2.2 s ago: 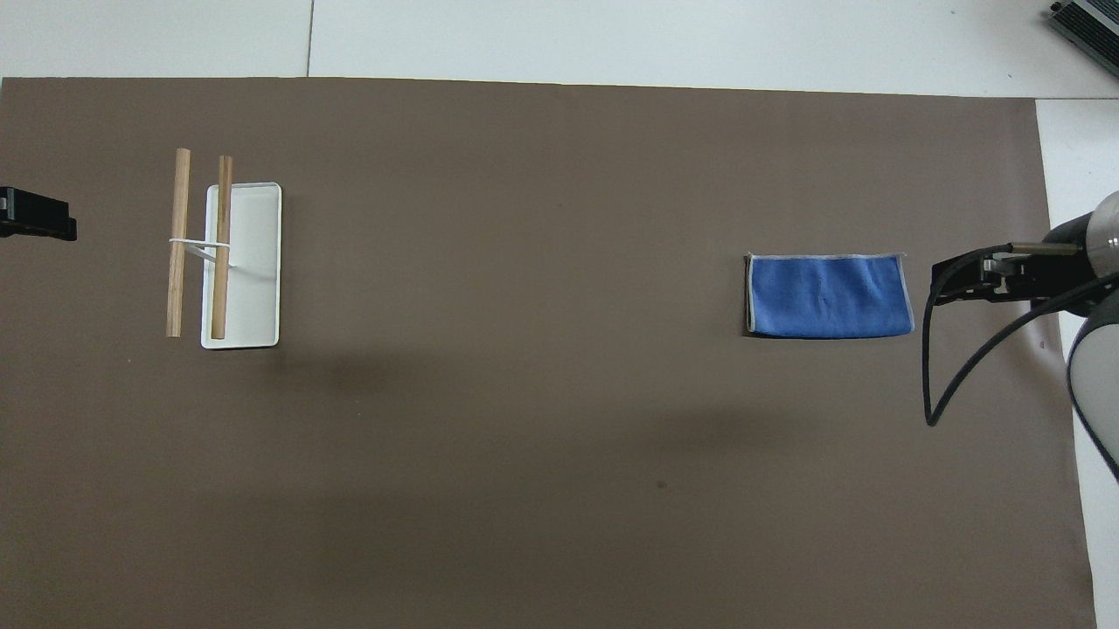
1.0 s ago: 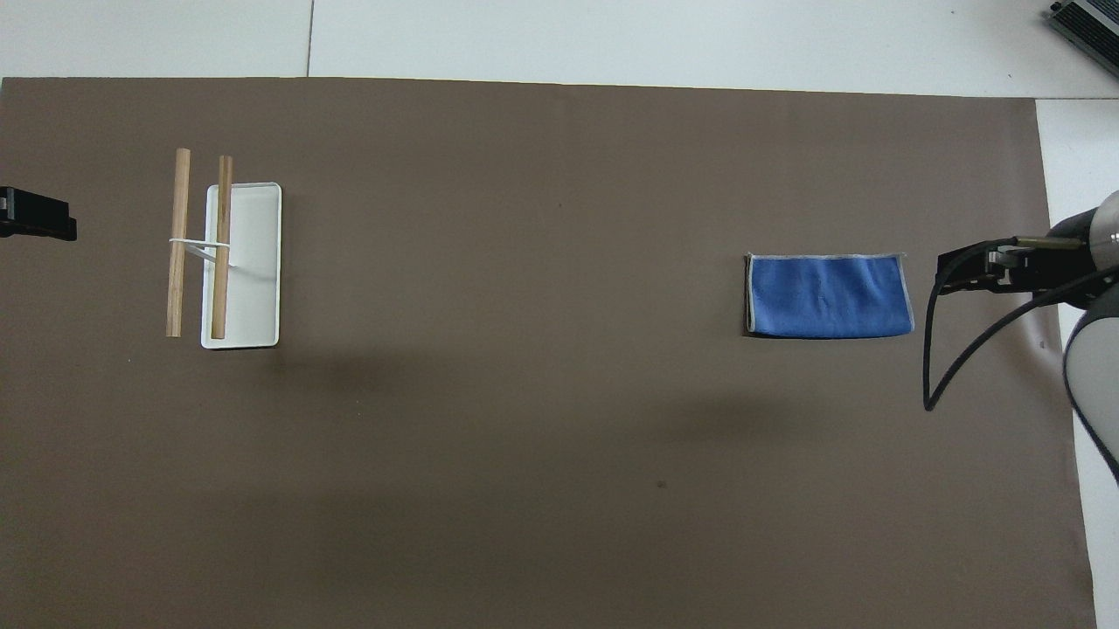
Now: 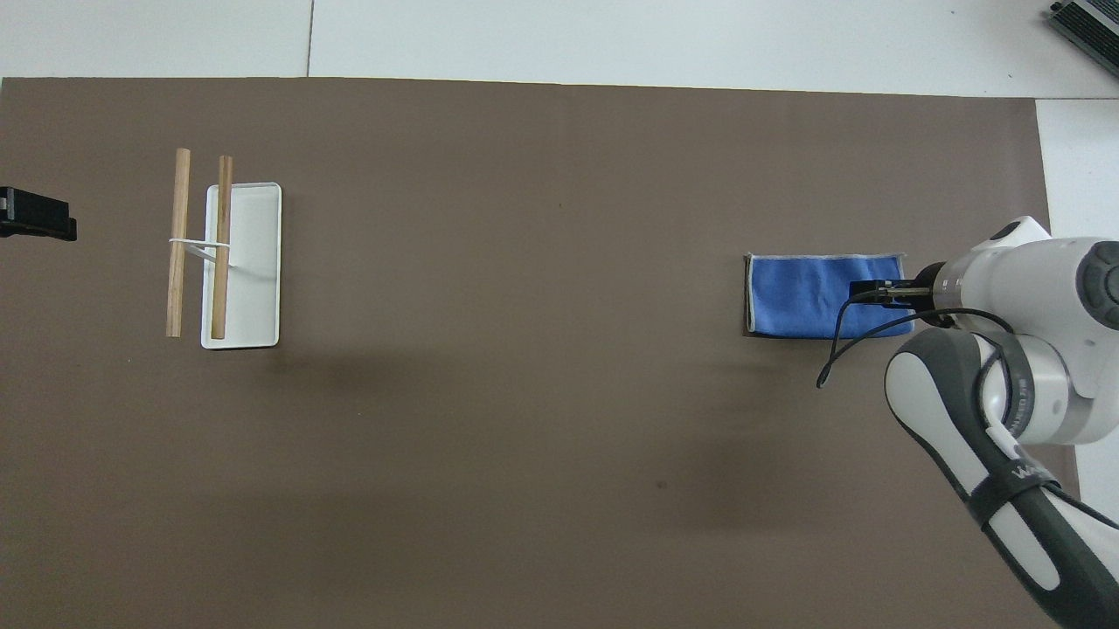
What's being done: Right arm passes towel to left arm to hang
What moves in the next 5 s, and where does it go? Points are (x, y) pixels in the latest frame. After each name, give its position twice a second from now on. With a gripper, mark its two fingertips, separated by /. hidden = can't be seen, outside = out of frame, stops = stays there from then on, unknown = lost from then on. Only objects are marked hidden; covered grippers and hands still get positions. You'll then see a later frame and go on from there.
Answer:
blue towel: (829, 295) (829, 295) (829, 295) (829, 295) (830, 294) (806, 291) (714, 285) (597, 268) (528, 252) (510, 242) (510, 239)
robot's left gripper: (66, 229)/outside (71, 228)/outside (159, 254)/(87, 271) (241, 233)/(186, 270) (260, 233)/(217, 277) (260, 233)/(217, 276) (264, 232)/(222, 277) (334, 232)/(291, 280) (439, 222)/(401, 279) (457, 215)/(428, 277) (478, 216)/(453, 283)
robot's right gripper: (927, 303)/(861, 298) (895, 298)/(835, 296) (878, 294)/(819, 296) (859, 297)/(801, 302) (844, 296)/(814, 298) (813, 295)/(811, 295) (710, 286)/(708, 285) (606, 275)/(603, 273) (548, 246)/(546, 244) (534, 240)/(532, 238) (537, 239)/(535, 237)

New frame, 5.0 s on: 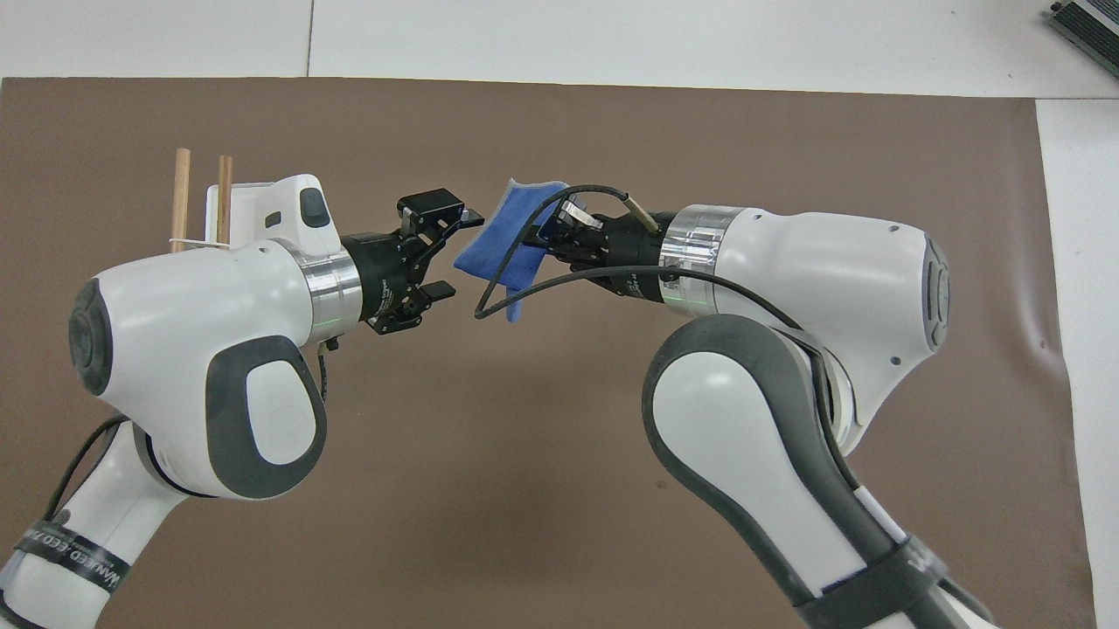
blue towel: (510, 239) (511, 240) (513, 241) (523, 243) (530, 265) (414, 241) (287, 225) (209, 225) (180, 224) (184, 231) (194, 237)
robot's left gripper: (476, 216)/(451, 283) (499, 213)/(479, 284) (494, 219)/(482, 263) (492, 237)/(489, 245) (490, 240)/(490, 242) (394, 200)/(394, 201) (253, 181)/(253, 183) (122, 185)/(122, 187) (68, 183)/(69, 184) (89, 215)/(89, 217) (105, 241)/(105, 242)
robot's right gripper: (537, 239)/(535, 237) (538, 238)/(536, 236) (540, 239)/(538, 237) (543, 240)/(541, 238) (566, 246)/(560, 239) (713, 296)/(666, 259) (865, 320)/(797, 288) (984, 298)/(900, 268) (1072, 277)/(976, 244) (1078, 302)/(982, 275) (1065, 315)/(969, 289)

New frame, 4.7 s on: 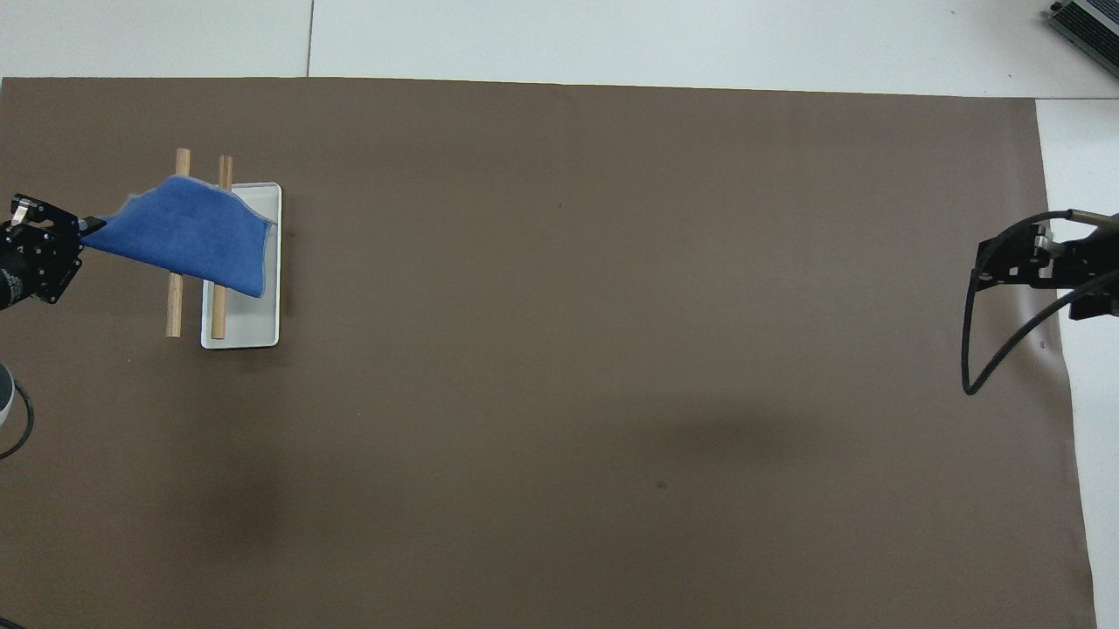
blue towel: (187, 234) (197, 239) (207, 238) stops
robot's left gripper: (94, 222)/(94, 224) (112, 248)/(112, 249) (128, 243)/(126, 258) (103, 202)/(99, 250) (50, 201)/(22, 244) (3, 209)/outside (106, 219)/(36, 244) (144, 225)/(76, 249) (98, 240)/(21, 261) (70, 250)/outside (55, 248)/outside

